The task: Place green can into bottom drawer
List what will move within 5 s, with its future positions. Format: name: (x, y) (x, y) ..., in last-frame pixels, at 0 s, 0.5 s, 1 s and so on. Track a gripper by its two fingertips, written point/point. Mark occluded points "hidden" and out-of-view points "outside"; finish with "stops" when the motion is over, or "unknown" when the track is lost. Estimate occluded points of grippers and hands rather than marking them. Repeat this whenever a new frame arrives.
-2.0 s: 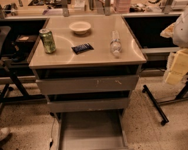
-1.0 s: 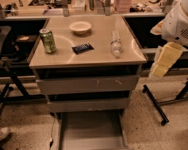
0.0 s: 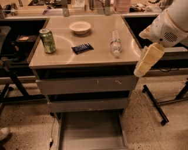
robot gripper: (137, 75)/(140, 35) (111, 71)/(118, 35) (101, 69)/(109, 35) (98, 68)/(108, 35) (91, 63)/(103, 35) (81, 57)/(95, 34) (75, 55)/(91, 35) (65, 52)/(81, 33) (56, 49)/(72, 31) (46, 44)/(62, 27) (42, 41)/(59, 26)

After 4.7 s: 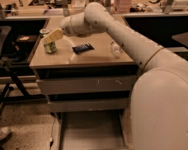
green can: (48, 41) (48, 41) (48, 41) (48, 41) (48, 41) (48, 41) (47, 41) (46, 40) (48, 43) (51, 54) (53, 60)
robot gripper: (42, 42)/(59, 26) (42, 41)/(59, 26) (40, 43)/(56, 27) (37, 46)/(52, 30) (36, 47)/(51, 30) (38, 43)/(45, 34) (38, 41)/(42, 35) (38, 40)/(42, 34) (39, 42)/(43, 36) (41, 53)/(45, 46) (42, 59)/(46, 52)

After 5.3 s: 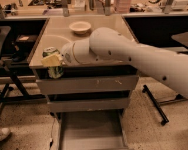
green can: (53, 63) (58, 75) (62, 87) (66, 97) (67, 105) (68, 113) (68, 121) (71, 125) (70, 127) (71, 129) (74, 132)
robot gripper: (42, 62)/(47, 54) (47, 74)/(51, 67) (51, 85)/(56, 79) (55, 96)/(60, 90) (58, 103)/(62, 98) (60, 111)/(65, 106) (60, 120)/(65, 114) (63, 123)/(70, 117) (62, 125)/(70, 119) (64, 127)/(72, 121) (68, 129)/(78, 125)

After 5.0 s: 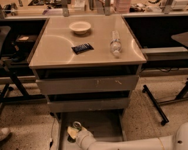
green can: (74, 132) (74, 133) (76, 133) (80, 132) (83, 131) (86, 129) (86, 129) (87, 131) (88, 131) (88, 130) (89, 129)
robot gripper: (68, 129)/(78, 125) (68, 129)/(78, 125) (71, 129)/(81, 126) (75, 128)/(85, 126) (78, 128)/(89, 126) (81, 125)/(91, 125) (81, 126)/(92, 126) (81, 127)/(92, 127) (82, 127)/(93, 128) (83, 126)/(94, 127) (83, 126)/(94, 127)

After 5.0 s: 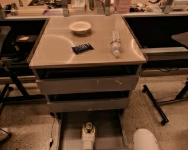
robot gripper: (83, 126)/(94, 127) (84, 125)/(95, 126) (85, 124)/(95, 125) (85, 124)/(95, 125) (85, 124)/(96, 125) (84, 124)/(98, 126) (79, 125)/(103, 129) (79, 125)/(103, 128) (81, 124)/(106, 127) (80, 124)/(107, 126) (81, 123)/(109, 125)

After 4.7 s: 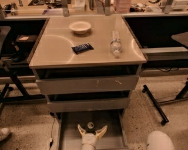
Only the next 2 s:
robot gripper: (78, 125)/(107, 126) (83, 122)/(110, 125) (90, 124)/(119, 129) (100, 127)/(131, 135) (109, 130)/(142, 142)

